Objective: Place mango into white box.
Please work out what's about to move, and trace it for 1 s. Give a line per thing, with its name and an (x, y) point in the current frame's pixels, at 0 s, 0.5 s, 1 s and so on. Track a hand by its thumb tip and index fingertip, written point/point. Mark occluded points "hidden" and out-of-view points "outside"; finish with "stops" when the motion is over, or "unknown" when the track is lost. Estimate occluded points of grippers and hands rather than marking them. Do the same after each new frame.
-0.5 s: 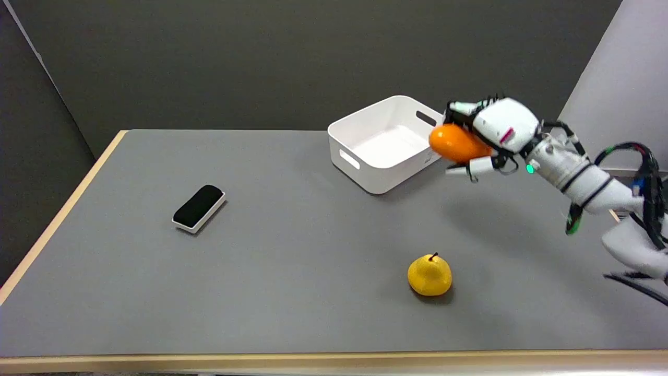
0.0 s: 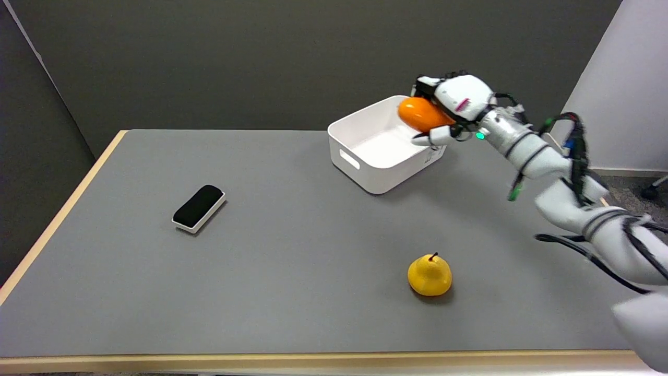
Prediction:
orange mango: (425, 115) (380, 108) (362, 141)
white five-fingered robot hand: (412, 141)/(413, 96) (369, 132)/(374, 90) (364, 108)/(376, 66)

